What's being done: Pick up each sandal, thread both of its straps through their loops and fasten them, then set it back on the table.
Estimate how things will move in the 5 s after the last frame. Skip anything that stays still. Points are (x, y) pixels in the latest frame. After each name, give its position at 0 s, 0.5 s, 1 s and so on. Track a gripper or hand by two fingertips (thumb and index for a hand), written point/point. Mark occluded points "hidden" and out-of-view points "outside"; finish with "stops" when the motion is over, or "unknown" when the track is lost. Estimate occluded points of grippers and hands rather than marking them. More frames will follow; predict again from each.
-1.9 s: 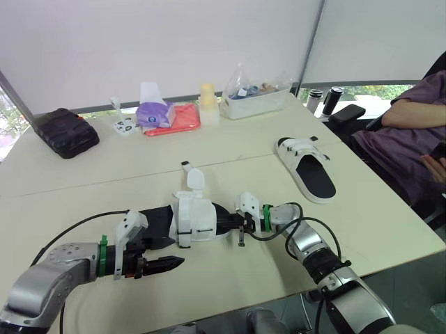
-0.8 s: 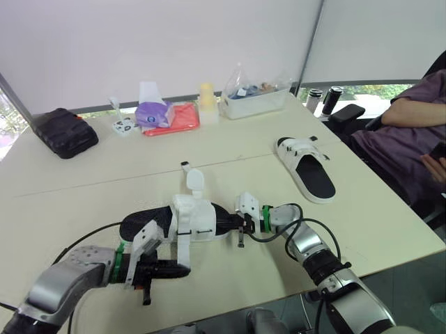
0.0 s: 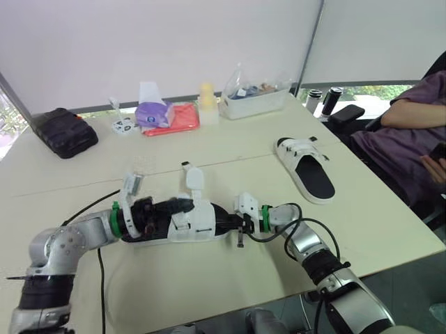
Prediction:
left gripper: (193, 202)/(194, 206) (173, 175)/(181, 178) (165, 162)/(175, 166) (171, 165)/(178, 168) (178, 168)/(181, 171) (183, 173)/(189, 177) (187, 179)/(197, 185) (183, 150)/(186, 150) (203, 178)/(208, 180) (207, 169)/(211, 171) (211, 161)/(214, 162)

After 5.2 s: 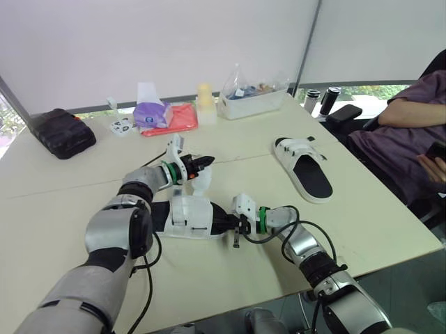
left gripper: (213, 157)/(215, 159) (209, 163)/(211, 163) (205, 169)/(207, 168) (197, 168)/(197, 159) (194, 169)/(191, 149) (191, 186)/(189, 165) (175, 189)/(167, 165) (159, 204)/(168, 221) (174, 210)/(183, 230) (184, 222)/(192, 244) (186, 238)/(194, 261)

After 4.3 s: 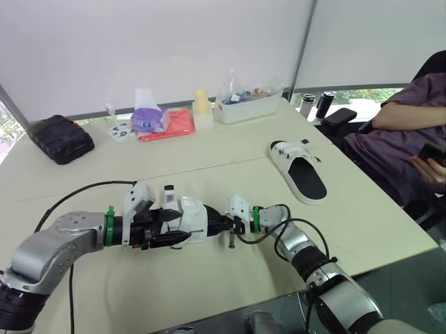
left gripper: (183, 214)/(192, 235) (185, 232)/(193, 254) (187, 241)/(196, 263) (194, 238)/(199, 248) (200, 214)/(203, 215) (201, 200)/(203, 201) (202, 207)/(204, 209) (203, 212)/(206, 214) (203, 216)/(205, 218) stops

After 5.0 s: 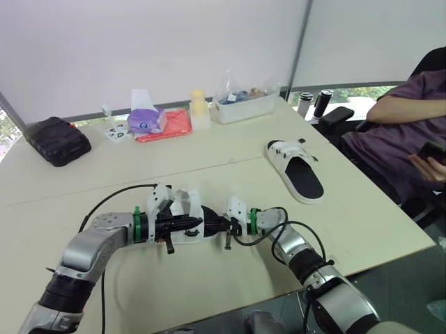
left gripper: (201, 219)/(203, 221) (194, 219)/(203, 232) (188, 198)/(198, 205) (198, 202)/(200, 204) (200, 205)/(202, 207) (201, 213)/(203, 214) (197, 208)/(203, 215) (191, 212)/(200, 222) (197, 223)/(199, 225) (190, 231)/(193, 238) (170, 237)/(179, 258)

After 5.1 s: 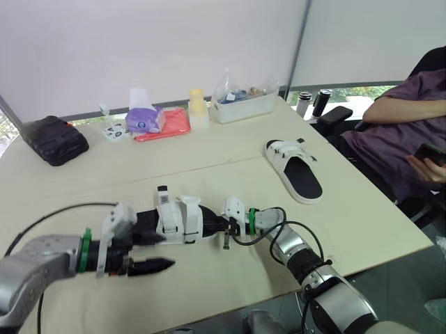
left gripper: (167, 238)/(176, 262) (183, 239)/(194, 262) (195, 239)/(205, 261) (196, 241)/(199, 248) (199, 230)/(201, 233) (203, 214)/(205, 216) (202, 190)/(206, 196) (195, 181)/(203, 198) (212, 199)/(214, 221) (215, 197)/(215, 201) (203, 187)/(204, 191)
human hand: (424, 159)/(407, 156) (425, 160)/(407, 157) (426, 161)/(409, 158) (421, 160)/(405, 157) (415, 157)/(401, 155) (410, 154)/(397, 152) (403, 151)/(392, 149) (401, 150)/(389, 148) (403, 152)/(392, 149) (421, 156)/(405, 153) (433, 160)/(414, 157)

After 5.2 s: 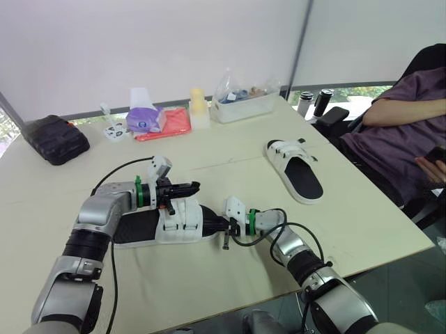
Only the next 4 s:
white sandal with black insole: (166, 225) (166, 225) (169, 223) (175, 220) (181, 217) (184, 203) (183, 172) (178, 168) (172, 170)
left gripper: (198, 186)/(199, 189) (189, 180)/(198, 195) (166, 173)/(180, 189) (169, 179)/(182, 189) (194, 194)/(202, 198) (204, 187)/(211, 190) (192, 148)/(203, 155) (190, 137)/(195, 142) (163, 174)/(194, 181)
right gripper: (197, 223)/(197, 228) (196, 224)/(196, 228) (206, 218)/(206, 222) (230, 209)/(230, 213) (257, 201)/(257, 205) (271, 194)/(270, 197) (264, 188)/(263, 191) (258, 191)/(257, 193) (262, 196)/(260, 199)

